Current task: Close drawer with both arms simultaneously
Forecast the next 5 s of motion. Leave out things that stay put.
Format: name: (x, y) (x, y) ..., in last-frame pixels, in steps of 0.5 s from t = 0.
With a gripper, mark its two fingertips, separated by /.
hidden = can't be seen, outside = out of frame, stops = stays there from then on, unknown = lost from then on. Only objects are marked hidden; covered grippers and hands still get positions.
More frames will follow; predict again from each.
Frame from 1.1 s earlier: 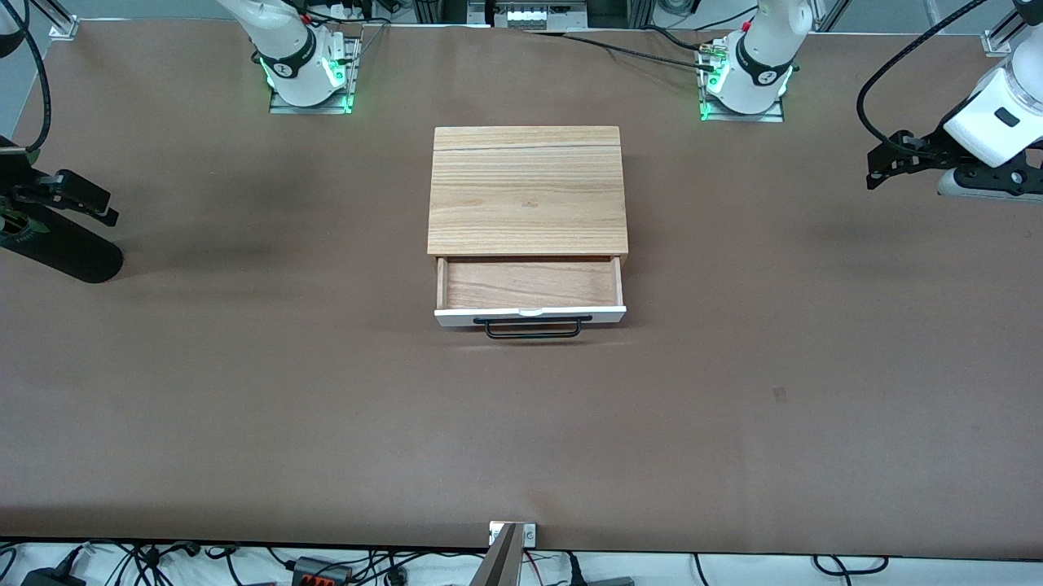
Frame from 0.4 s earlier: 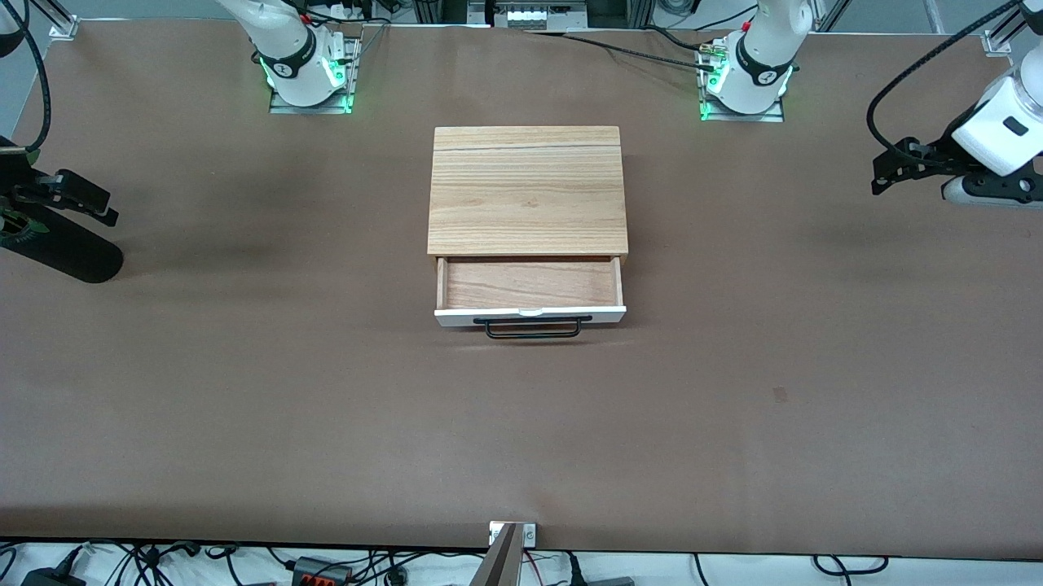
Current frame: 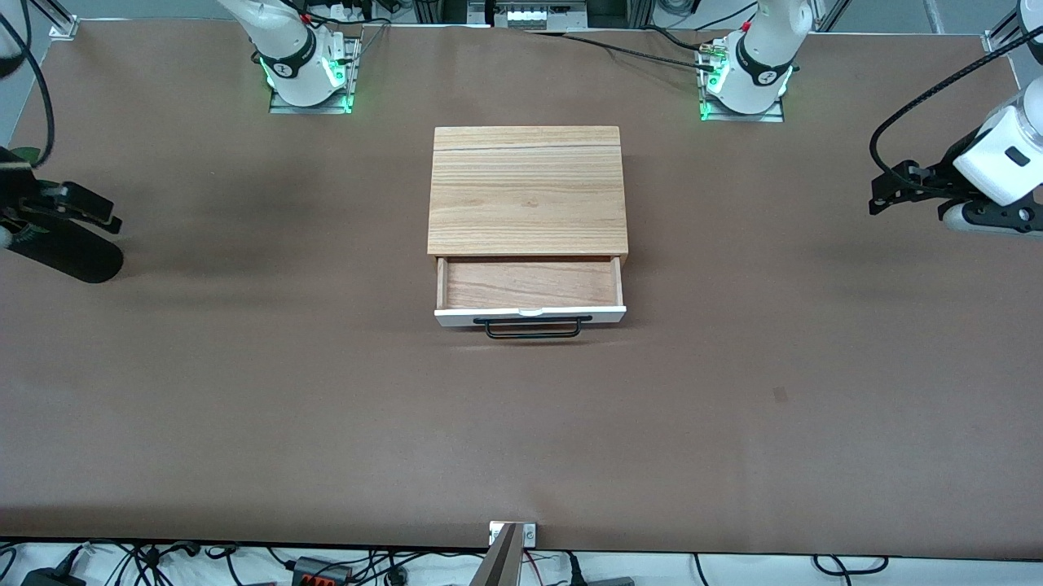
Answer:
white-fronted wooden drawer with black handle: (530, 272) (530, 272) (530, 272) (530, 272) (530, 272) (530, 272) (530, 272) (530, 267) (530, 250) (530, 231) (530, 224)
robot's left gripper: (872, 209)/(935, 215) (845, 235)/(907, 245) (756, 291)/(809, 299) (711, 328)/(755, 331) (652, 333)/(688, 330) (631, 329)/(668, 328) (623, 327)/(661, 326) (613, 317)/(651, 318) (608, 297)/(646, 298) (607, 274)/(645, 276) (609, 270)/(647, 271)
robot's right gripper: (56, 225)/(115, 227) (94, 240)/(148, 243) (182, 291)/(226, 290) (274, 348)/(319, 341) (312, 373)/(356, 371) (391, 355)/(431, 345) (417, 349)/(453, 335) (428, 341)/(464, 327) (431, 321)/(466, 306) (434, 306)/(468, 290) (435, 296)/(468, 281)

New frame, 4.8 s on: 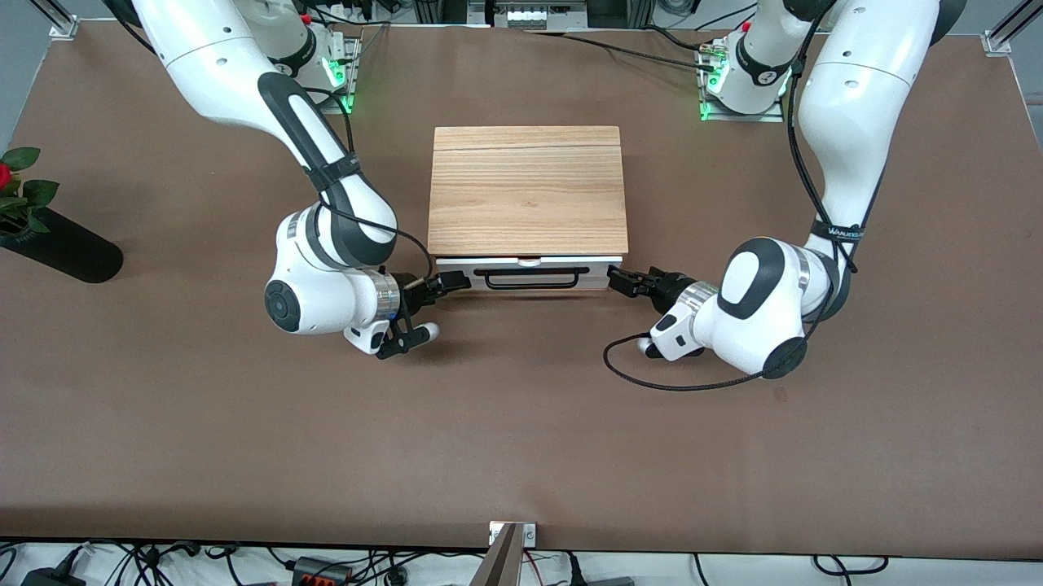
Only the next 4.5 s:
robot's left gripper: (609, 270)/(646, 271) (609, 270)/(646, 271) (605, 265)/(643, 267) (620, 289)/(658, 292) (710, 313)/(751, 313) (810, 291)/(864, 285) (866, 254)/(931, 246) (874, 229)/(937, 218) (863, 193)/(924, 181) (857, 199)/(918, 189)
robot's right gripper: (435, 299)/(468, 283) (436, 294)/(469, 278) (436, 288)/(469, 272) (433, 290)/(466, 274) (375, 327)/(409, 313) (262, 314)/(304, 305) (136, 280)/(190, 279) (82, 259)/(139, 263) (74, 246)/(135, 248) (79, 193)/(138, 198)

